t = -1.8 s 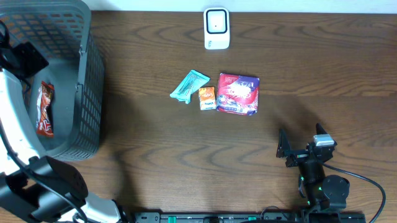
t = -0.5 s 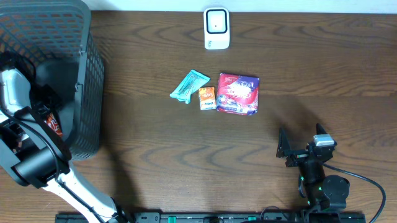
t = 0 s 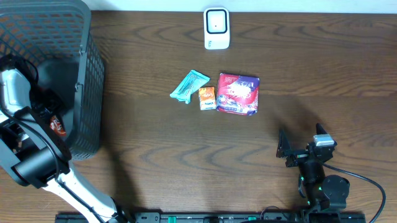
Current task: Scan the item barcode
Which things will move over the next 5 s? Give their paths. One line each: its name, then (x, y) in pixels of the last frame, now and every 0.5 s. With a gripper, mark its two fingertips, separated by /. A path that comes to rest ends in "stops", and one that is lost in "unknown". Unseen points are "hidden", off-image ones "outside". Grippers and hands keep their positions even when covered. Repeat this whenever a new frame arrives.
red-orange candy bar: (48, 113) (46, 107) (26, 31) (85, 47) (144, 63) (203, 79) (203, 85) (202, 92) stops
left gripper: (51, 111)/(45, 114) (50, 107)/(45, 110) (31, 33)/(27, 37) (88, 48)/(86, 52) (145, 62)/(146, 66) (202, 76)/(205, 81) (190, 70)/(191, 76) (178, 64)/(178, 70) (145, 74)/(146, 80) stops
right gripper: (282, 129)/(318, 124) (282, 129)/(318, 124) (282, 129)/(318, 124) (282, 129)/(318, 124) (282, 129)/(318, 124) (282, 129)/(318, 124) (282, 129)/(318, 124) (282, 129)/(318, 124) (282, 129)/(318, 124) (278, 130)/(314, 124) (265, 135)/(294, 125)

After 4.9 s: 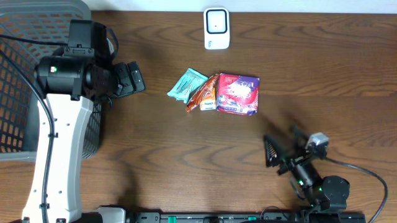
pink and purple package: (238, 94) (238, 94) (238, 94) (238, 94) (238, 94) (238, 94) (241, 91) (247, 74) (253, 91) (261, 110) (263, 114)
right gripper: (265, 136)/(295, 126) (265, 128)/(292, 120) (264, 118)/(288, 112) (260, 93)/(270, 92) (254, 87)/(259, 88) (244, 92)/(250, 94) (244, 94)/(247, 95) (250, 80)/(253, 81) (260, 84)/(260, 87) (273, 88)/(268, 92) (267, 98)/(256, 98)

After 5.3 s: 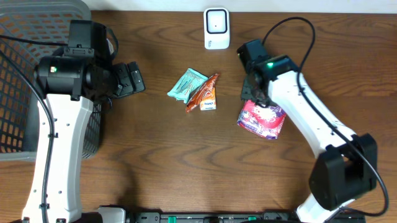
pink and purple package: (263, 114) (263, 114) (263, 114) (255, 113) (255, 113) (254, 113) (237, 98) (237, 94) (253, 103) (257, 106) (257, 104)
right gripper: (261, 106)/(246, 101) (258, 108)/(242, 103) (256, 110)/(238, 105) (262, 99)/(238, 97) (259, 107)/(233, 106) (249, 112)/(232, 111) (234, 96)/(231, 97) (237, 94)/(241, 96) (273, 110)/(264, 103) (280, 116)/(270, 106) (266, 114)/(268, 108)

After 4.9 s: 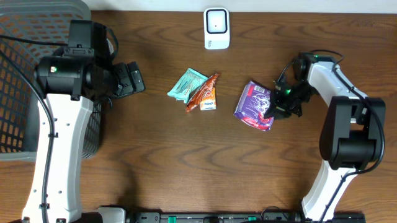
pink and purple package: (256, 106) (265, 97) (288, 89) (273, 82) (261, 88) (249, 93) (247, 96) (240, 71) (245, 49) (249, 35) (253, 21)
right gripper: (264, 116)/(266, 110) (273, 105)/(273, 101) (281, 94)/(275, 91) (262, 93)/(258, 88) (271, 91)/(256, 85) (280, 89)/(254, 82) (253, 102)/(257, 101) (246, 77)/(249, 79) (249, 57)/(253, 58) (252, 44)/(256, 45) (256, 30)/(259, 32)

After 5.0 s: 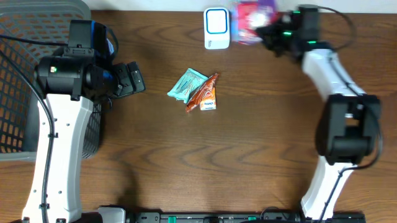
pink and purple package: (253, 21) (317, 63) (343, 79) (344, 80) (345, 80) (348, 81) stops
small orange tissue pack: (207, 98) (207, 98) (207, 98) (207, 98) (207, 98) (207, 98) (207, 98) (207, 98) (207, 98) (208, 102) (210, 108)
right gripper: (256, 30)/(259, 32) (326, 75)/(323, 55) (339, 85)/(333, 65) (327, 82)/(318, 69) (324, 84)/(309, 76) (331, 86)/(315, 78) (294, 76)/(285, 71) (232, 82)/(233, 77) (210, 95)/(214, 93) (209, 103)/(213, 103) (210, 111)/(213, 111)

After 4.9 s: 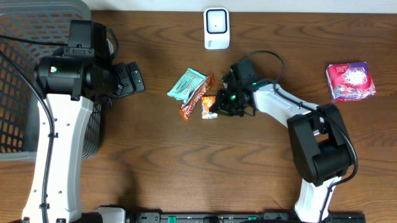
small orange tissue pack: (210, 107) (212, 111) (214, 116) (209, 77) (204, 60) (197, 66) (215, 55) hidden hidden hidden hidden
right gripper: (209, 110)/(212, 110) (212, 114)/(215, 114) (216, 117)/(218, 119) (209, 79)/(211, 81) (204, 63)/(205, 65) (197, 70)/(199, 71) (215, 59)/(218, 60) (225, 36)/(228, 36) (215, 24)/(217, 24) (211, 17)/(213, 17) (222, 15)/(225, 15)

